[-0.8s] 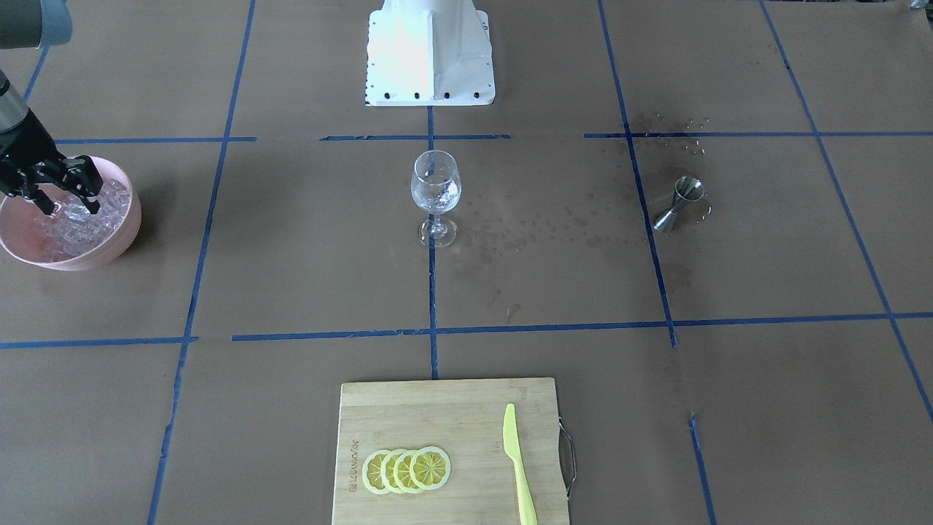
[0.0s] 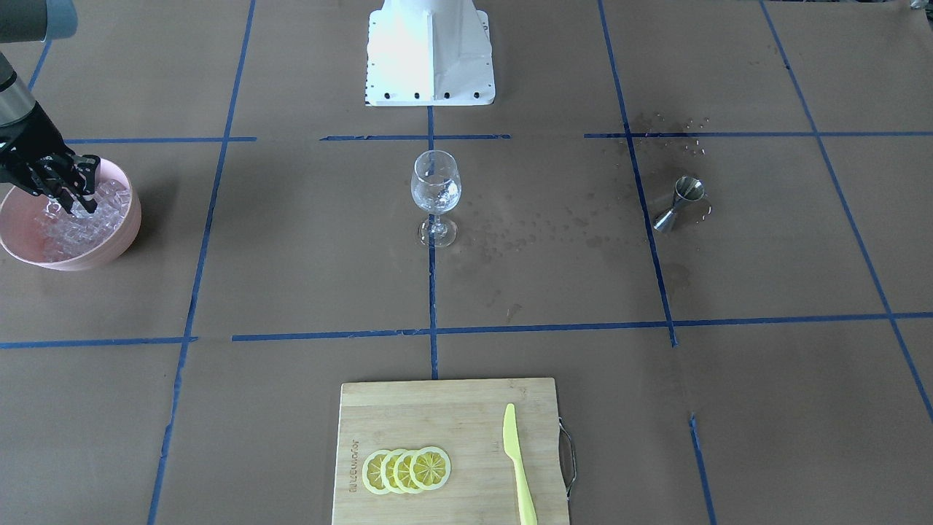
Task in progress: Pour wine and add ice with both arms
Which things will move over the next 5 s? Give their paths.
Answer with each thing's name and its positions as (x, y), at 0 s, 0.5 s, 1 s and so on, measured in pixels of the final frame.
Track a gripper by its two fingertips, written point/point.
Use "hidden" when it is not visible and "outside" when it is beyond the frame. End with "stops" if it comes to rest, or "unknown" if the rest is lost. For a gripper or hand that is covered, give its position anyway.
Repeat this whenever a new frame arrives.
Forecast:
clear ice cube: (79, 206) (136, 200) (216, 191) (340, 173) (395, 172) (412, 180) (429, 188) (436, 191) stops
robot's right gripper: (91, 215)/(75, 216) (122, 209)/(104, 211) (237, 189)/(218, 191) (363, 177)/(345, 177) (431, 169)/(413, 168) (448, 155)/(430, 154) (459, 153)/(421, 151) (454, 149)/(392, 147) (300, 190)/(227, 195) (88, 223)/(0, 242) outside

